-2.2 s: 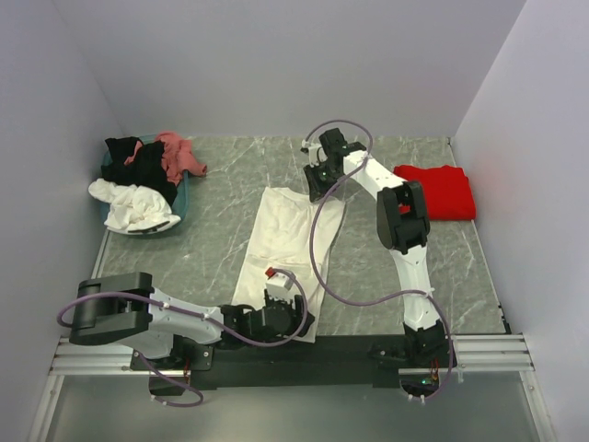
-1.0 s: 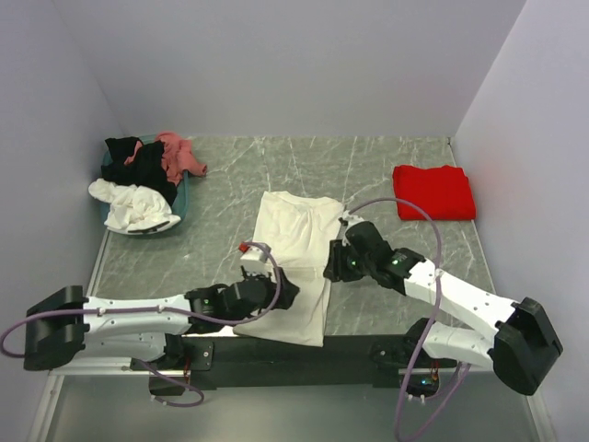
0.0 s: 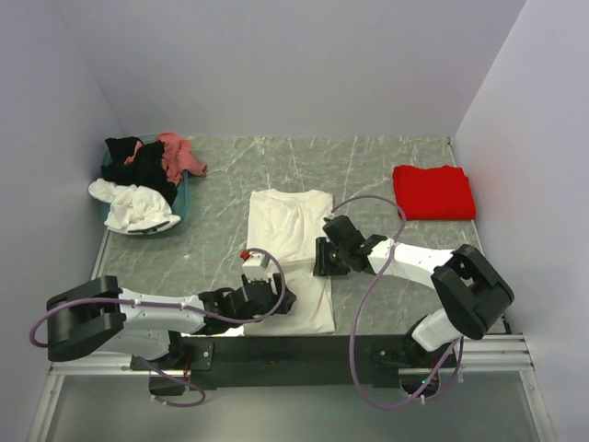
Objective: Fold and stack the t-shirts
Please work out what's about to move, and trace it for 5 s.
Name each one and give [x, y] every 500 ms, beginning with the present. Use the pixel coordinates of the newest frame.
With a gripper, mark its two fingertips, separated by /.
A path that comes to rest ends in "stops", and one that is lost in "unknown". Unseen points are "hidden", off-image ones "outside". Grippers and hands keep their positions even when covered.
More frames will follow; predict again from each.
cream white t-shirt: [290, 262] [288, 260] [288, 260] [288, 260] [288, 260] [288, 260] [288, 260] [288, 260] [293, 264] [298, 274] [300, 276]
robot's left gripper: [276, 295]/[295, 296] [273, 288]/[292, 287] [247, 312]/[267, 309] [248, 328]/[269, 324] [246, 333]/[266, 328] [245, 334]/[256, 330] [247, 334]/[254, 331] [253, 333]/[253, 333] [257, 334]/[257, 334] [272, 344]/[272, 344] [274, 328]/[274, 328]
robot's right gripper: [315, 272]/[325, 272] [320, 265]/[332, 264] [326, 305]/[339, 302] [329, 322]/[341, 320] [327, 322]/[340, 321] [323, 320]/[335, 318] [323, 320]/[335, 319] [331, 321]/[331, 321] [335, 326]/[335, 326] [336, 342]/[336, 342] [333, 327]/[333, 327]

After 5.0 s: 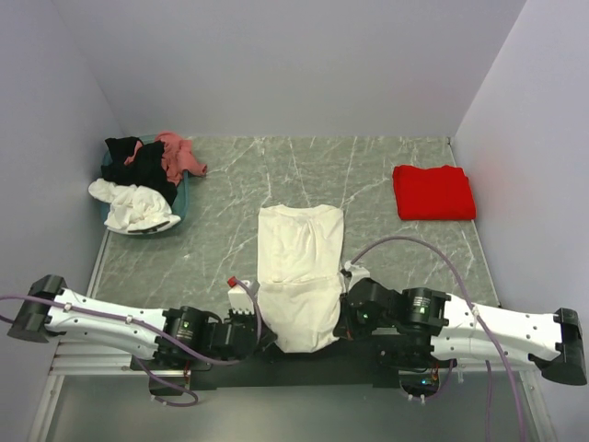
cream white t-shirt: [300, 277] [299, 257] [300, 248] [301, 247] [301, 242] [302, 238] [302, 237] [302, 237] [302, 237] [307, 257] [308, 261]
robot's left gripper: [275, 334]/[275, 334] [273, 278]/[273, 278] [264, 248]/[264, 248] [261, 232]/[261, 232] [265, 219]/[265, 219] [266, 212]/[266, 212] [252, 195]/[264, 192] [293, 238]/[304, 238] [298, 256]/[308, 256] [305, 276]/[316, 277] [290, 265]/[302, 266]
robot's right gripper: [335, 332]/[335, 332] [327, 275]/[327, 275] [331, 246]/[331, 246] [331, 230]/[331, 230] [329, 217]/[329, 217] [328, 212]/[328, 212] [333, 196]/[341, 195] [315, 217]/[322, 217] [319, 208]/[326, 209] [341, 211]/[350, 212] [337, 250]/[354, 252]

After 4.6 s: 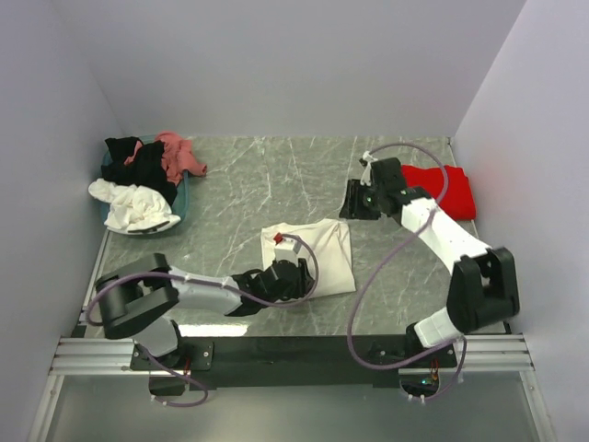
cream white t-shirt: [308, 261] [308, 261] [309, 260] [313, 257] [315, 256] [327, 240] [351, 214] [389, 186] [415, 174] [427, 173] [429, 179]
robot's left gripper: [304, 279]/[314, 281] [285, 268]/[297, 269] [272, 277]/[284, 277] [285, 273]/[296, 274] [290, 272]/[300, 272] [287, 272]/[298, 273] [263, 273]/[274, 273] [259, 278]/[270, 277] [265, 274]/[276, 273] [268, 273]/[278, 272] [270, 273]/[281, 272]
robot's right gripper: [341, 215]/[352, 216] [337, 254]/[354, 256] [337, 257]/[355, 259] [331, 255]/[350, 259] [319, 255]/[337, 256] [325, 256]/[325, 256] [361, 207]/[363, 207] [393, 182]/[395, 181] [417, 170]/[419, 170] [434, 162]/[437, 162] [440, 174]/[442, 174]

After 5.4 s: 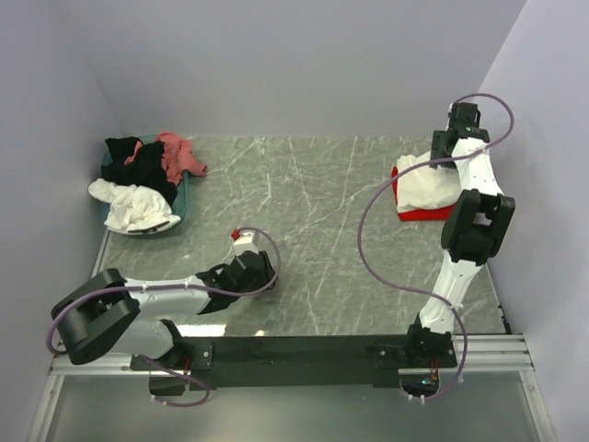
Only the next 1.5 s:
robot's left gripper: [265, 277]/[276, 276] [251, 280]/[268, 278] [241, 271]/[259, 269] [224, 264]/[251, 260]
robot's right gripper: [438, 168]/[458, 169] [430, 175]/[459, 182] [373, 204]/[402, 207] [348, 244]/[374, 244]

